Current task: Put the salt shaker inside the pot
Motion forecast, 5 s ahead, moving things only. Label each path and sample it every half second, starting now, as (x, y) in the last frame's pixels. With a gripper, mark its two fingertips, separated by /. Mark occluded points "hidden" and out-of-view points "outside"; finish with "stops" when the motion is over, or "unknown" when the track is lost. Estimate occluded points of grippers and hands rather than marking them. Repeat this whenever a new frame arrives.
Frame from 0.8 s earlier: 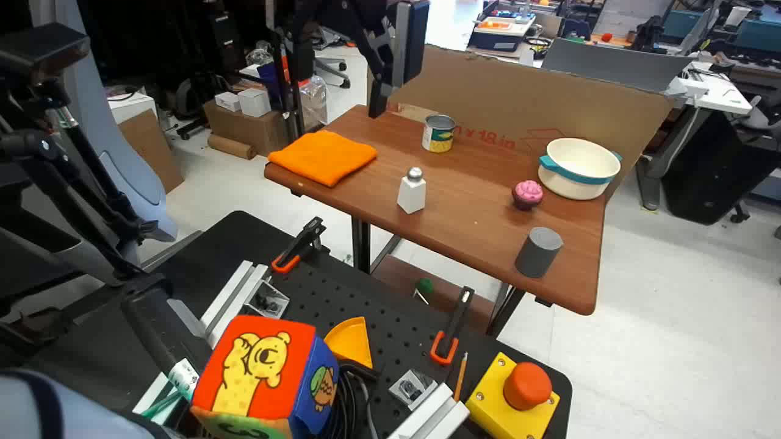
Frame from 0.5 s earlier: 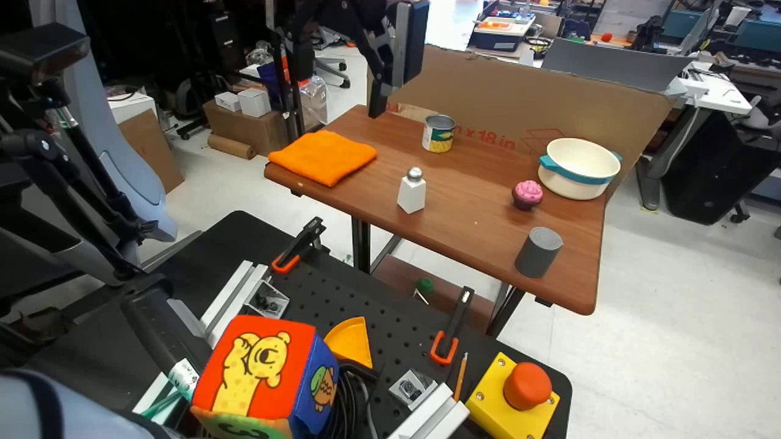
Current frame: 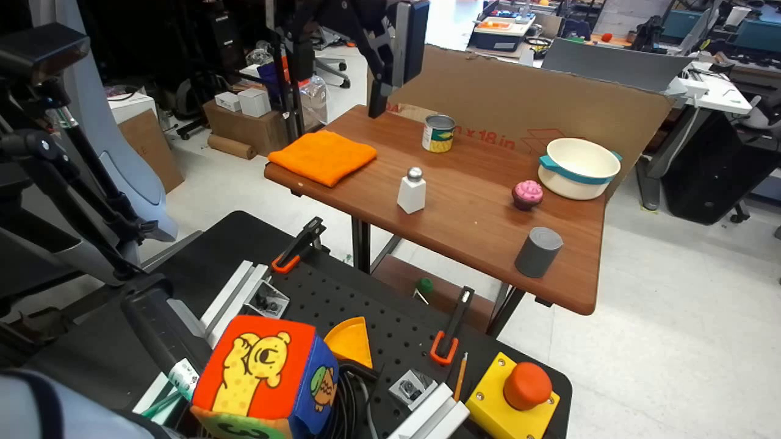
white salt shaker with silver cap: (412, 191) (412, 191) (412, 191) (412, 191) (412, 191) (417, 181) (428, 158) (464, 122) (546, 68) (588, 76) (596, 109)
gripper: (376, 112)/(309, 80) (396, 103)/(339, 72) (430, 122)/(387, 98) (438, 149)/(399, 129) (438, 174)/(402, 157) (429, 195)/(400, 181) (424, 187)/(411, 180) (469, 121)/(455, 114) (562, 69)/(543, 62) (601, 81)/(583, 75) (610, 114)/(592, 108)

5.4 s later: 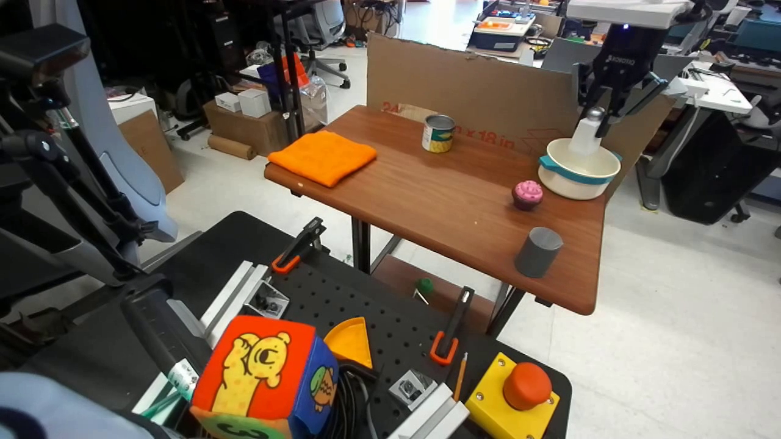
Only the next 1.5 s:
white salt shaker with silver cap: (586, 137) (580, 154) (581, 162) (582, 170)
gripper: (599, 137)/(582, 131) (592, 157)/(574, 151) (597, 166)/(579, 159) (602, 174)/(561, 160)

